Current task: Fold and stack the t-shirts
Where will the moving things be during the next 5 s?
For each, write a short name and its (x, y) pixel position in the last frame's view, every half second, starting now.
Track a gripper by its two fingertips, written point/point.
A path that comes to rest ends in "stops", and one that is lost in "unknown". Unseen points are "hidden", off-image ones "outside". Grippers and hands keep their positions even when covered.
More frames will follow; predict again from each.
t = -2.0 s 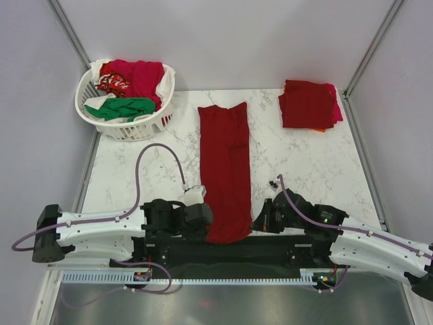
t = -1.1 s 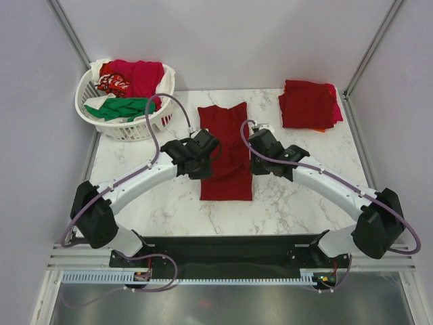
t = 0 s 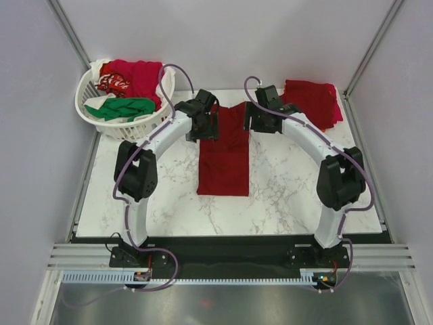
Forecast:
dark red t-shirt: (224, 150) (224, 150) (224, 150) (224, 150) (224, 150) (224, 150) (225, 158) (226, 164) (226, 159) (224, 157) (222, 151)
robot's left gripper: (197, 141)/(214, 140) (190, 179)/(205, 179) (195, 192)/(207, 190) (193, 194)/(205, 193) (193, 193)/(204, 192) (202, 188)/(202, 188) (205, 196)/(205, 196) (211, 203)/(211, 203) (213, 173)/(213, 173) (206, 154)/(206, 154) (198, 124)/(206, 121)
robot's right gripper: (244, 129)/(261, 131) (242, 182)/(258, 182) (240, 193)/(251, 194) (243, 195)/(243, 195) (242, 195)/(242, 195) (241, 195)/(241, 195) (247, 200)/(247, 200) (256, 194)/(256, 194) (256, 164)/(256, 164) (249, 144)/(249, 144) (237, 116)/(255, 121)

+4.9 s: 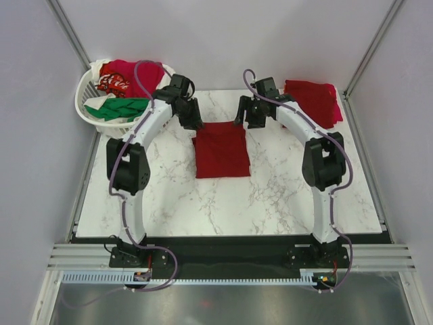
dark red t-shirt: (222, 150) (221, 151) (221, 151) (222, 152) (220, 153) (219, 153) (219, 153) (220, 152) (238, 134) (261, 116) (284, 98)
robot's left gripper: (199, 129)/(203, 127) (194, 121)/(204, 118) (200, 164)/(207, 163) (200, 168)/(207, 166) (185, 145)/(199, 144) (159, 177)/(175, 177) (137, 179)/(159, 178) (127, 177)/(148, 175) (132, 176)/(153, 174) stops
robot's right gripper: (235, 123)/(249, 126) (241, 108)/(257, 111) (237, 149)/(238, 149) (248, 150)/(260, 152) (241, 134)/(257, 137) (236, 133)/(249, 138) (230, 136)/(240, 140) (233, 143)/(233, 143) (238, 136)/(238, 136) (272, 96)/(272, 96) (291, 78)/(291, 78)

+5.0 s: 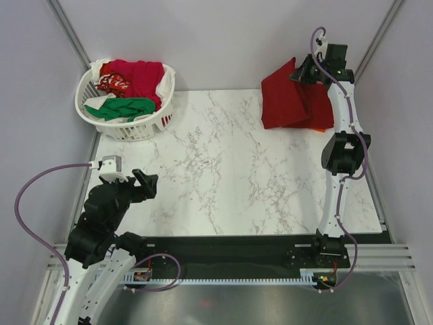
dark red t-shirt: (284, 98) (312, 91) (310, 99) stops
robot's right gripper: (292, 78)/(292, 78) (333, 74)/(333, 74) (320, 99)/(329, 109) (330, 93)/(343, 105) (337, 88)/(346, 95) (323, 98)/(325, 101) (333, 99)/(342, 110) (337, 95)/(345, 105) (335, 96)/(339, 102) (336, 98)/(336, 98) (340, 96)/(340, 96)

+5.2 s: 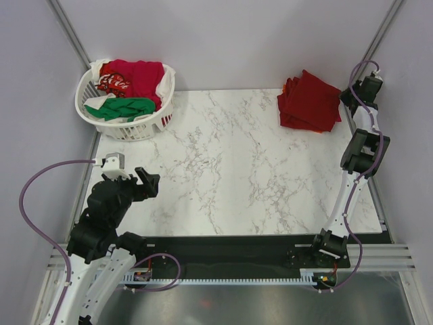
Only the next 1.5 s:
robot's right gripper: (340, 95)/(341, 95) (343, 83)/(354, 96) (317, 73)/(333, 84) (284, 133)/(301, 139)

